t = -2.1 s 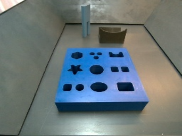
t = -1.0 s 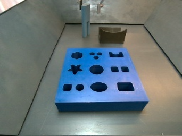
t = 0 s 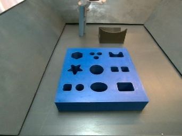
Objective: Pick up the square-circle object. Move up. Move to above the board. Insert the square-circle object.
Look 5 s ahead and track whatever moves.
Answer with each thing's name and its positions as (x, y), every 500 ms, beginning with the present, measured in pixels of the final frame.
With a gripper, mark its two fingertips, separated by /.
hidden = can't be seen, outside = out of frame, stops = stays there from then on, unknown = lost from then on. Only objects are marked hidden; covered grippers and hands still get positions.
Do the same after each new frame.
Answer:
light blue square-circle peg: (82, 19) (82, 19) (82, 18) (81, 13) (83, 7) (85, 2) (85, 1) hidden hidden (87, 2) (90, 4)
gripper: (87, 16)/(81, 15) (87, 16)/(80, 15) (86, 16)/(79, 14) (86, 10)/(79, 8) outside outside outside outside outside outside outside

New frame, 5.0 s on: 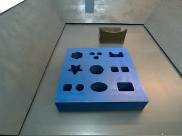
light blue square-circle peg: (90, 4) (87, 5) (86, 7) (86, 9) (87, 11) (85, 17) (82, 28) (79, 38) (75, 46) (74, 52) (75, 54)
gripper: outside outside outside outside outside (86, 3)/outside (83, 28)/(84, 21) (78, 41)/(78, 33) (75, 47)/(74, 39) (74, 55)/(72, 46) (78, 53)/(77, 45)

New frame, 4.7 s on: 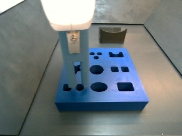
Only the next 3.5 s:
light blue square-circle peg: (75, 54) (76, 54) (75, 55) (72, 58) (69, 60) (67, 63) (66, 66) (65, 70)
blue board with shaped holes: (100, 76) (100, 76) (100, 76) (100, 76) (100, 76) (99, 76) (97, 75) (94, 74)
gripper: (76, 53)/(75, 45) (79, 52)/(78, 44) (77, 57)/(76, 49) (69, 60)/(70, 51) (65, 62)/(66, 52) (69, 61)/(71, 52) (71, 61)/(71, 53) (65, 72)/(67, 62)

